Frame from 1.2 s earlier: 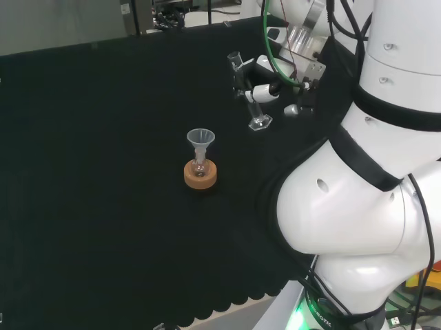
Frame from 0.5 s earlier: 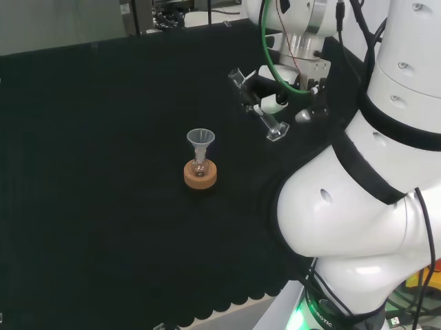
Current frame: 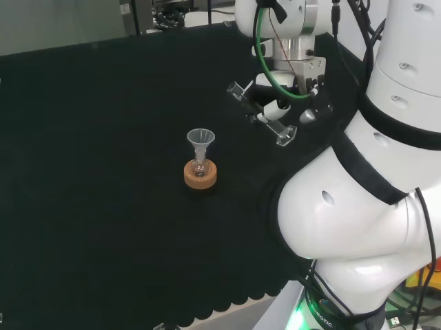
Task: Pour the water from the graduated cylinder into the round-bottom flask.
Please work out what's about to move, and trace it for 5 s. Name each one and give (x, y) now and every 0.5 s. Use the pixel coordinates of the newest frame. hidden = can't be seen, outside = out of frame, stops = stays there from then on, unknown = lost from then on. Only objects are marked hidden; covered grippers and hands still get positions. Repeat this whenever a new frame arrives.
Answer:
clear graduated cylinder: (260, 113) (261, 119) (259, 124) (257, 129) (255, 132) (253, 131) (252, 132) (253, 130) (253, 128) stops
robot's hand: (251, 119) (254, 127) (251, 133) (250, 139) (249, 143) (247, 142) (247, 143) (249, 141) (250, 138) (247, 139) (251, 137)

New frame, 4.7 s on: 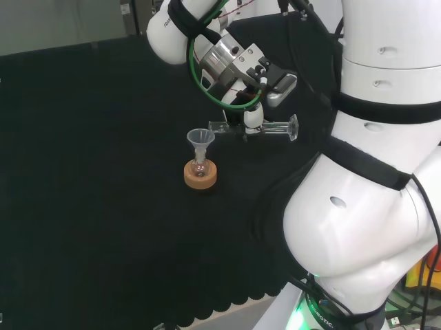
clear graduated cylinder: (253, 127) (254, 126) (255, 124) (254, 122) (255, 121) (254, 120) (251, 119) (249, 119) (248, 116) (246, 112) (242, 109)
robot's hand: (249, 139) (251, 137) (252, 136) (252, 134) (252, 134) (251, 133) (252, 131) (248, 131) (247, 129) (243, 123) (234, 116)

